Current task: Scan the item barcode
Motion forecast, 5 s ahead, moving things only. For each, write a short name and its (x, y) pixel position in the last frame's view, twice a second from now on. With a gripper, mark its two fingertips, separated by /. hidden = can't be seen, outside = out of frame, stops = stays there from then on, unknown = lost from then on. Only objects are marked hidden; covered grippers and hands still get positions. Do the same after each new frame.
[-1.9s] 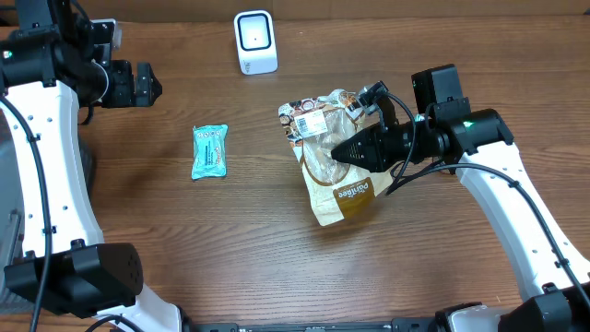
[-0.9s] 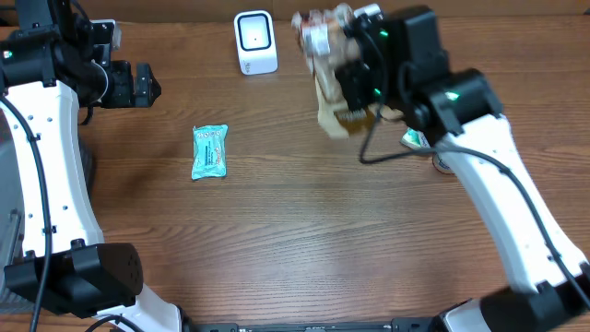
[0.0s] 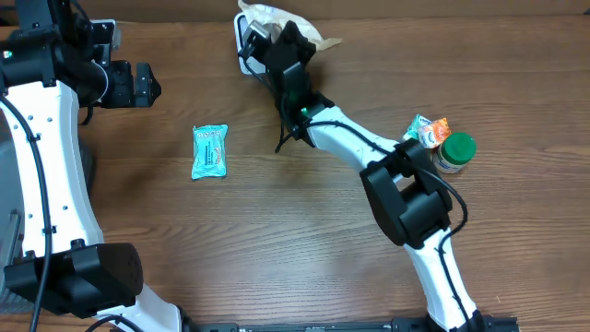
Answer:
beige and brown snack pouch: (284, 30) (281, 32) (280, 28) (302, 28) (364, 104) (407, 153) (427, 157) (439, 155) (431, 158) stops
jar with green lid: (454, 153) (454, 153) (454, 153) (454, 153) (454, 153) (457, 153) (468, 154) (478, 155) stops
small orange packet: (434, 133) (434, 133) (434, 133) (434, 133) hidden hidden hidden hidden (470, 127) hidden (470, 127)
small green and white packet: (419, 132) (419, 132) (419, 132) (419, 132) hidden hidden hidden hidden hidden hidden (440, 118)
robot's right gripper: (289, 31)/(291, 29) (287, 32)/(288, 30) (286, 29)/(287, 27) (292, 27)/(293, 25) (364, 112)/(366, 111) (400, 152)/(403, 152) (429, 147)/(442, 145) (433, 140)/(461, 138) (387, 103)/(426, 104) (289, 100)/(316, 100) (212, 150)/(238, 145)

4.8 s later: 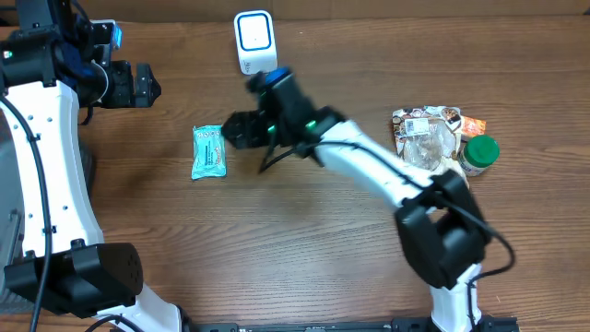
teal wipes packet: (209, 151) (209, 151) (206, 156) (223, 155) (293, 118) (323, 135) (314, 155) (297, 172) (290, 179) stops
robot's right gripper: (224, 135)/(252, 130) (212, 156)/(233, 152) (211, 168)/(224, 164) (230, 172)/(230, 172) (299, 137)/(299, 137) (335, 158)/(335, 158) (295, 187)/(308, 171) (278, 203)/(289, 182) (267, 191)/(282, 177) (286, 175)/(286, 175) (297, 201)/(297, 201)

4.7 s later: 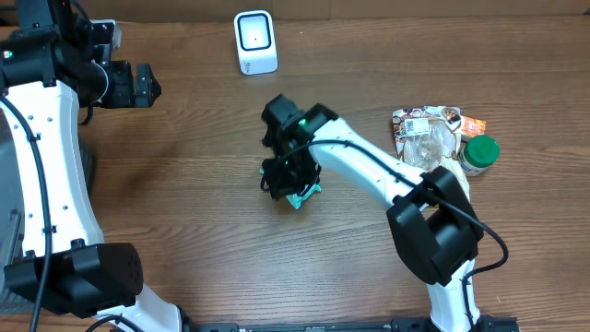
teal wipes packet: (290, 179) (295, 174) (299, 170) (299, 170) (299, 170) (298, 170) (299, 161) (300, 150) (309, 142) (319, 130) (315, 102)
robot's right gripper: (277, 196)/(277, 196) (306, 193)/(306, 193) (331, 150)/(344, 150) (337, 155)/(359, 159) (316, 164)/(335, 171) (301, 169)/(318, 178) (307, 172)/(308, 172) (307, 159)/(307, 159) (336, 145)/(336, 145) (339, 141)/(339, 141) (326, 69)/(326, 69)

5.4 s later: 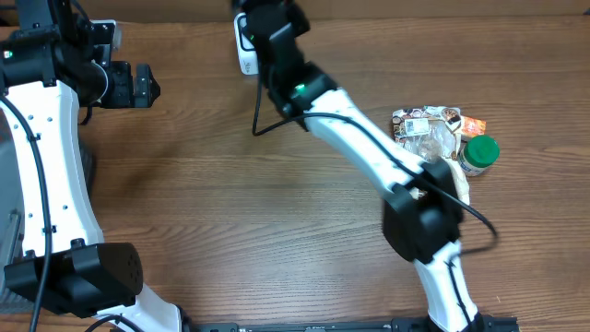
teal wipes packet: hidden (264, 8) (261, 12) (261, 14) hidden hidden (413, 148) (404, 155) (388, 167) (372, 179) (372, 179)
robot's right gripper: outside (269, 8)/(269, 8) (266, 12)/(266, 12) outside (270, 9)/(270, 9) (315, 15)/(315, 15) (422, 130)/(422, 130) (421, 162)/(433, 164) (422, 143)/(438, 146) (413, 178)/(468, 179) (407, 158)/(462, 154)

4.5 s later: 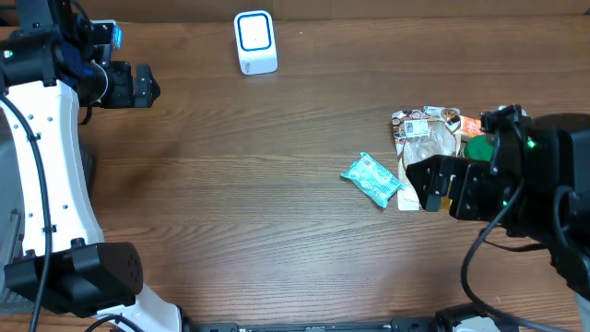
robot's left gripper: (98, 94)/(151, 92) (98, 94)/(151, 92) (98, 94)/(151, 92) (98, 94)/(151, 92) (98, 94)/(151, 92) (98, 94)/(151, 92) (98, 94)/(151, 92) (99, 94)/(152, 92) (139, 144)/(196, 154) (132, 150)/(193, 160) (147, 181)/(202, 189)
robot's right gripper: (413, 178)/(468, 179) (407, 158)/(462, 154) (399, 171)/(451, 151) (391, 195)/(439, 172) (381, 205)/(425, 183) stops

